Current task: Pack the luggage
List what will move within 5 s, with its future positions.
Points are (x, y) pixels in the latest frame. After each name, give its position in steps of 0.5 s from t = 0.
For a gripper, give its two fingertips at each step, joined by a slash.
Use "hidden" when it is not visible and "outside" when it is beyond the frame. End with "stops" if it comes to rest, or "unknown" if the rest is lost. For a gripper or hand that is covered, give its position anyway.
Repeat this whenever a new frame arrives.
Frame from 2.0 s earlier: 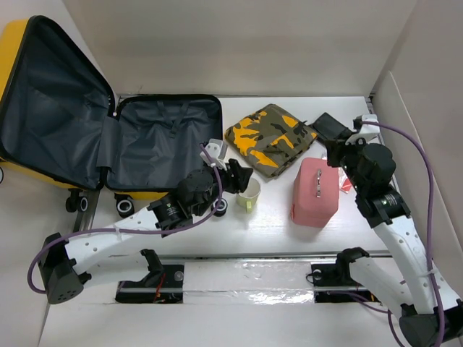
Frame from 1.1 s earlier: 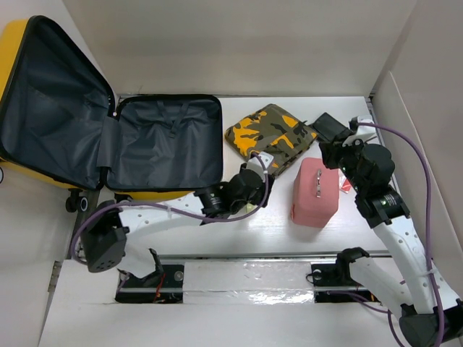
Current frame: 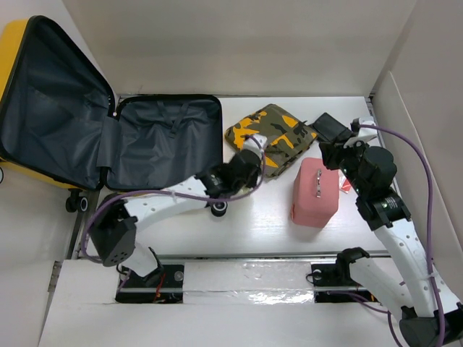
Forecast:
pale green mug: (247, 181) (204, 140) (200, 157) (198, 168) (200, 164) (204, 161) stops
pink case with metal handle: (315, 192) (315, 192) (315, 192) (315, 192) (315, 192) (315, 192) (315, 192) (263, 172) (180, 145) (150, 149) (150, 149)
robot's left gripper: (254, 172)/(257, 173) (210, 125)/(214, 125) (208, 160)/(212, 161) (204, 162)/(216, 164) (196, 140)/(216, 140) (205, 134)/(211, 134) (182, 148)/(190, 150) (172, 149)/(180, 152) (153, 148)/(161, 152) (149, 147)/(158, 151) (155, 143)/(164, 146)
robot's right gripper: (320, 142)/(325, 141) (322, 145)/(327, 145) (316, 148)/(321, 146) (313, 149)/(320, 147) (314, 150)/(315, 150) (312, 164)/(328, 163) (310, 173)/(318, 174) (276, 164)/(277, 164) (171, 126)/(173, 125) (142, 134)/(143, 134) (141, 133)/(142, 133)

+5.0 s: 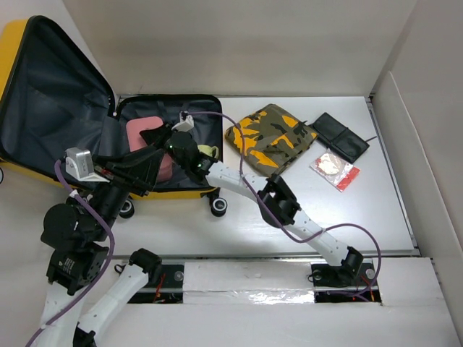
pink case with metal handle: (150, 149) (160, 150) (168, 150) stops
clear packet with red header: (335, 170) (335, 170) (335, 170) (335, 170) (335, 170) (334, 169) (328, 165) (323, 163) (324, 165) (327, 168) (319, 177)
robot's left gripper: (155, 143)/(164, 146) (159, 139)/(169, 141) (168, 129)/(178, 130) (230, 141)/(232, 141) (255, 153)/(271, 150) (275, 174)/(291, 176) (226, 163)/(239, 167) (179, 174)/(192, 179) (176, 178)/(192, 181) (173, 178)/(189, 182) (173, 179)/(188, 184)
robot's right gripper: (141, 133)/(142, 133) (138, 131)/(153, 134) (195, 106)/(202, 106) (284, 133)/(284, 133) (325, 152)/(335, 155) (347, 165)/(360, 176) (339, 166)/(342, 168) (339, 159)/(339, 159) (313, 149)/(328, 154) (319, 156)/(329, 158) (319, 171)/(319, 171)

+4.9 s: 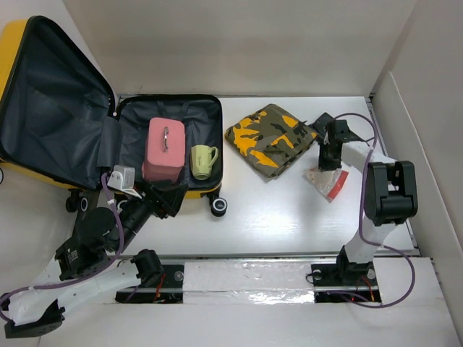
clear packet with red header: (328, 181) (265, 150) (196, 143) (198, 150) stops
flat black pouch: (340, 138) (340, 138) (340, 138) (340, 138) (340, 138) (338, 137) (332, 139) (329, 148) (330, 151) (331, 153) (285, 116)
robot's left gripper: (172, 179)/(188, 184) (167, 178)/(184, 181) (161, 177)/(178, 178) (163, 177)/(180, 178) (165, 178)/(181, 180) (166, 179)/(182, 182) (165, 179)/(180, 182) (164, 179)/(179, 182) (165, 179)/(181, 182) (164, 179)/(180, 182) (160, 178)/(175, 180)
robot's right gripper: (322, 170)/(322, 170) (260, 140)/(260, 140) (185, 128)/(195, 129) (253, 103)/(253, 103) (347, 133)/(365, 146) (358, 150)/(372, 160) (349, 154)/(349, 154) (342, 153)/(354, 161) (333, 153)/(348, 162) (339, 162)/(339, 162) (294, 130)/(294, 130)

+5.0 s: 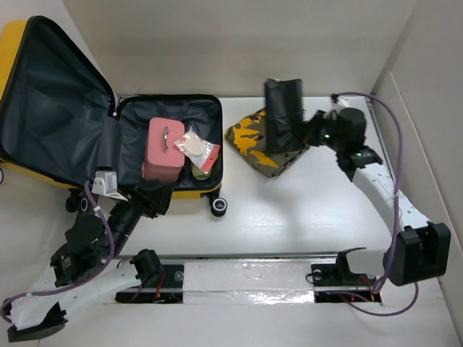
flat black pouch: (285, 116) (155, 104) (135, 124) (132, 146) stops
folded camouflage garment: (271, 140) (271, 140) (271, 140) (271, 140) (272, 140) (273, 141) (293, 156) (295, 159) (299, 158) (271, 145) (206, 119)
robot's left gripper: (160, 178)/(175, 180) (146, 178)/(160, 178) (139, 178)/(152, 177) (170, 165)/(179, 166) (246, 165)/(248, 165) (245, 164)/(264, 165) (253, 172)/(275, 171) (254, 167)/(275, 164) (271, 163)/(273, 162) (270, 144)/(272, 143) (174, 109)/(176, 107)
robot's right gripper: (294, 130)/(294, 130) (161, 114)/(161, 114) (144, 121)/(155, 125) (213, 110)/(213, 110) (302, 140)/(318, 149) (300, 149)/(300, 149) (315, 169)/(323, 180) (333, 158)/(349, 165) (328, 159)/(343, 163) (322, 162)/(338, 164) (319, 164)/(334, 166)

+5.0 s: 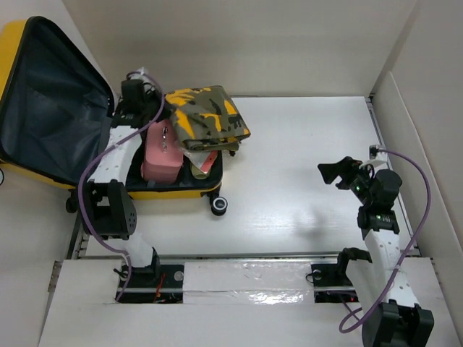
folded camouflage garment: (206, 119) (173, 127) (169, 128) (173, 128) (173, 128) (173, 128) (173, 128) (173, 128) (173, 128) (173, 128) hidden
yellow Pikachu suitcase: (103, 121) (103, 121) (103, 121) (103, 121) (103, 121) (103, 121) (105, 121) (115, 119) (140, 121) (157, 126) (167, 134)
robot's left gripper: (174, 109)/(176, 108) (134, 122)/(136, 120) (129, 135)/(133, 131) (111, 132)/(116, 127) (55, 193)/(66, 165) (43, 179)/(48, 167) (41, 172)/(43, 169) (85, 145)/(87, 143) (130, 143)/(133, 142) (180, 152)/(194, 154) (141, 128)/(155, 122)
robot's right gripper: (319, 164)/(334, 166) (316, 166)/(330, 167) (312, 167)/(327, 168) (309, 171)/(309, 171) (296, 175)/(299, 174) (292, 177)/(296, 175) (292, 177)/(295, 176) (289, 179)/(293, 178) stops

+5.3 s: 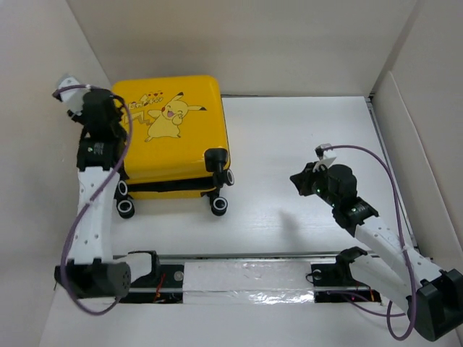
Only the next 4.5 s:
yellow Pikachu suitcase: (172, 138) (197, 137) (221, 136) (237, 135) (239, 136) (239, 140) (239, 145) (237, 148) (239, 146) (245, 142)
robot's left gripper: (97, 114)/(105, 106) (87, 153)/(95, 143) (127, 155)/(135, 147) (201, 180)/(212, 175) (158, 90)/(169, 77) (169, 107)/(178, 98) (172, 150)/(180, 141) (179, 194)/(188, 189) (194, 192)/(203, 188) (179, 175)/(192, 168)
robot's right gripper: (290, 177)/(290, 177) (289, 177)/(289, 177) (293, 174)/(293, 174) (317, 161)/(324, 163) (318, 156)/(318, 156) (304, 160)/(304, 160) (295, 138)/(295, 138) (267, 96)/(282, 95) (281, 130)/(281, 130) (312, 172)/(312, 172)

